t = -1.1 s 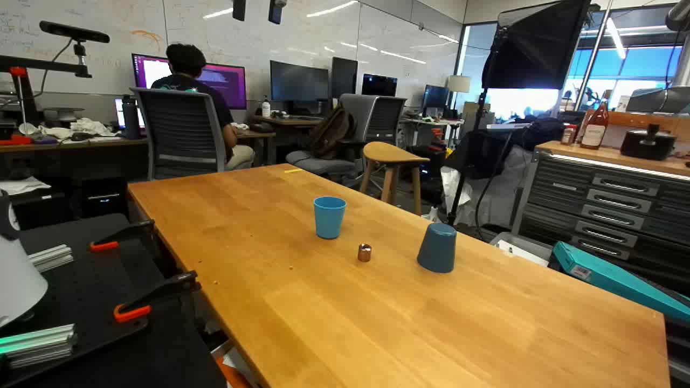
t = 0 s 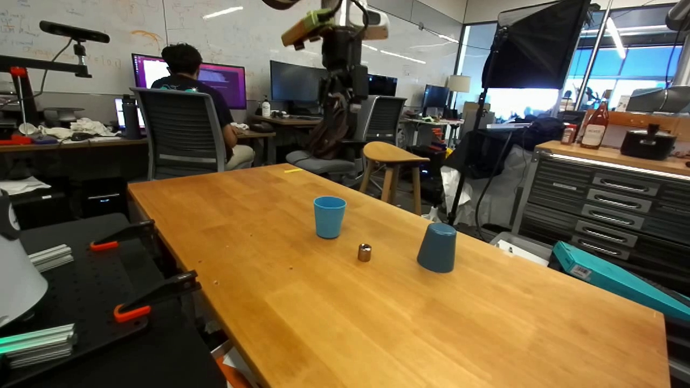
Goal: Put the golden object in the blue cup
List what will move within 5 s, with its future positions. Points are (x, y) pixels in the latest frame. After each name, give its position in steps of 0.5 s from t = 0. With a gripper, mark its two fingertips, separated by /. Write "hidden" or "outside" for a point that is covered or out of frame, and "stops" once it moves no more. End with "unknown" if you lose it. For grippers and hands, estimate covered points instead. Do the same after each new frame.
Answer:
small golden cylinder: (364, 252) (364, 252) (364, 252) (364, 252) (364, 252) (359, 248) (345, 213) (333, 191) hidden hidden hidden
gripper: (351, 125)/(328, 127) (373, 177)/(354, 174) (359, 226)/(353, 215) (362, 260)/(360, 243) (367, 262)/(367, 252) (362, 259)/(362, 252) (344, 221)/(344, 215) (335, 199)/(334, 194) (331, 207)/(330, 202) (337, 216)/(335, 207) (338, 206)/(338, 206)

